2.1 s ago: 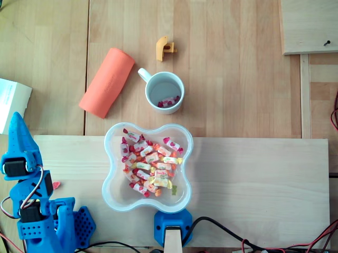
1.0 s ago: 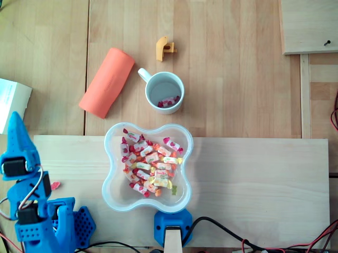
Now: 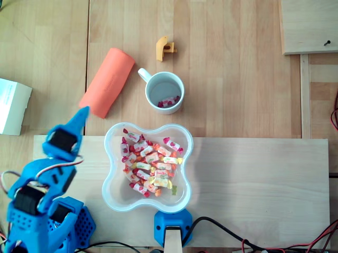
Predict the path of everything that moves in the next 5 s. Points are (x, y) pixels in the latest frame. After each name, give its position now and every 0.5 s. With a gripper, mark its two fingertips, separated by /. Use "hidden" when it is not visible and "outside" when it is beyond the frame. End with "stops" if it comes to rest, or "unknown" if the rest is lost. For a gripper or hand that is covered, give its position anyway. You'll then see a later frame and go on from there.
gripper: (91, 106)/(91, 106) (95, 136)/(95, 136) (106, 149)/(106, 149) (130, 189)/(130, 189) (126, 195)/(126, 195) (125, 195)/(125, 195) (124, 195)/(124, 195) (119, 187)/(119, 187) (119, 188)/(123, 181) (126, 184)/(130, 176) (130, 185)/(135, 177)

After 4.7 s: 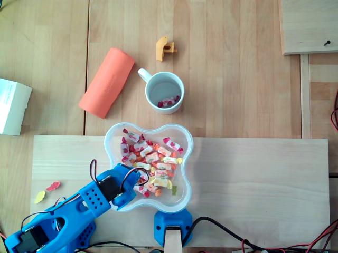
gripper: (130, 181)/(134, 173) (132, 188)/(136, 180) (136, 185)/(141, 176) (135, 187)/(142, 174) (132, 189)/(139, 176) (133, 188)/(140, 175) (133, 193)/(140, 181) (130, 196)/(138, 183) (133, 194)/(141, 181) (133, 195)/(141, 183) (131, 196)/(138, 183)

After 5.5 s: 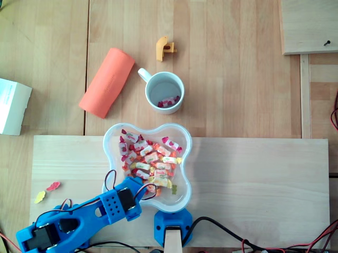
pink and white wrapped candy: hidden hidden hidden hidden hidden (148, 148) (136, 107) (135, 85) (149, 92) (153, 88) (157, 84)
gripper: (130, 196)/(138, 184) (132, 195)/(135, 191) (132, 195)/(134, 191) (136, 193)/(139, 189) (142, 188)/(145, 184) (146, 141)/(147, 137) (134, 98)/(134, 93) (118, 74)/(117, 70) (147, 90)/(147, 86) (153, 83)/(153, 79) (156, 80)/(156, 76)

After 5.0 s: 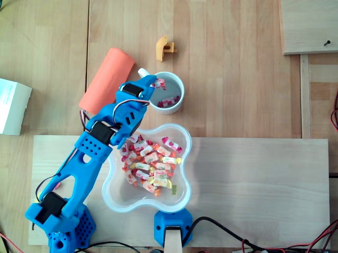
pink and white wrapped candy: (157, 84) (158, 85) (166, 92) (169, 93) (167, 92) (165, 91) stops
gripper: (156, 80)/(156, 76) (156, 82)/(156, 78) (166, 90)/(166, 86) (167, 89)/(168, 86) (167, 89)/(168, 84) (167, 89)/(168, 83) (167, 90)/(168, 87) (140, 70)/(140, 69) (33, 105)/(33, 105) (50, 118)/(50, 118) (55, 115)/(54, 115)

